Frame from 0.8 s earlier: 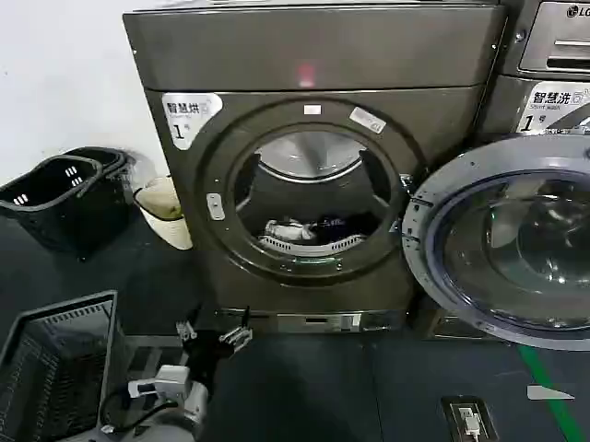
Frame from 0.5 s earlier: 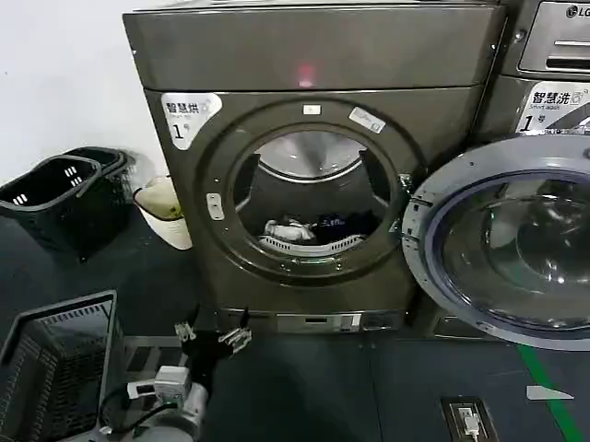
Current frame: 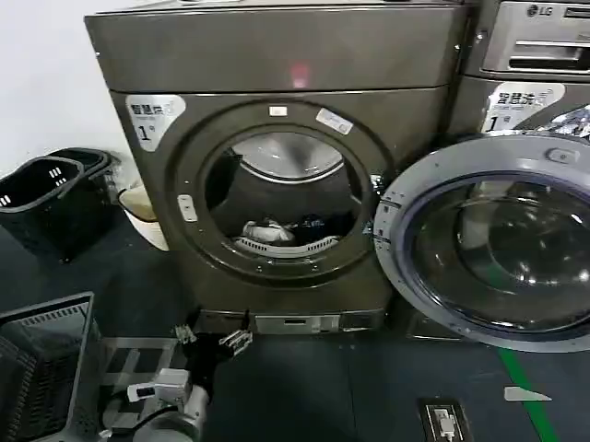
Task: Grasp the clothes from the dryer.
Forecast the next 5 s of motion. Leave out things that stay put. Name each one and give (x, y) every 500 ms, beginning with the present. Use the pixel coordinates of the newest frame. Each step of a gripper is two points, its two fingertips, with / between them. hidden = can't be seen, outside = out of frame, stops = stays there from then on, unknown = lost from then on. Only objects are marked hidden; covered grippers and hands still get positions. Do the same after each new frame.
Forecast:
white garment: (267, 232) (251, 234) (245, 240) (240, 246) (234, 255) (233, 267) (233, 267) (233, 267) (233, 267) (233, 267) hidden
dark navy garment: (318, 229) (300, 230) (296, 236) (293, 243) (289, 250) (290, 259) stops
robot's left gripper: (204, 307)/(240, 310) (204, 305)/(241, 308) (206, 299)/(243, 303) (206, 296)/(244, 300) (206, 295)/(244, 299) (207, 279)/(245, 284) (231, 227)/(263, 231) (247, 189)/(275, 194) (280, 198)/(298, 215) (264, 230)/(268, 254) (242, 241)/(240, 265)

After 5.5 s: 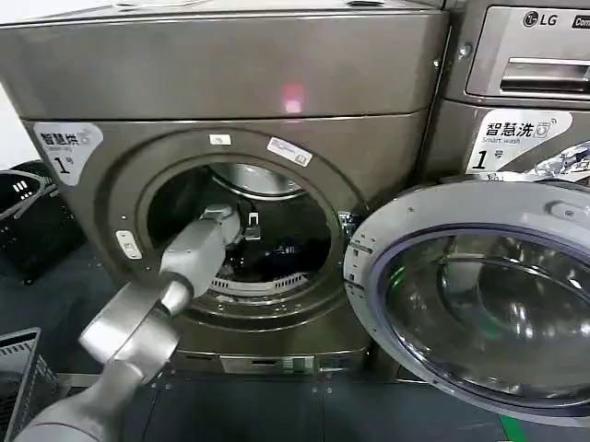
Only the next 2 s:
white garment: hidden hidden (254, 258) (274, 231) (268, 214)
dark navy garment: (290, 259) (294, 258) (298, 256) (303, 245) (295, 236)
robot's left gripper: (245, 257)/(245, 262) (246, 258)/(246, 258) (259, 244)/(259, 244) (282, 213)/(282, 213) (257, 178)/(257, 178)

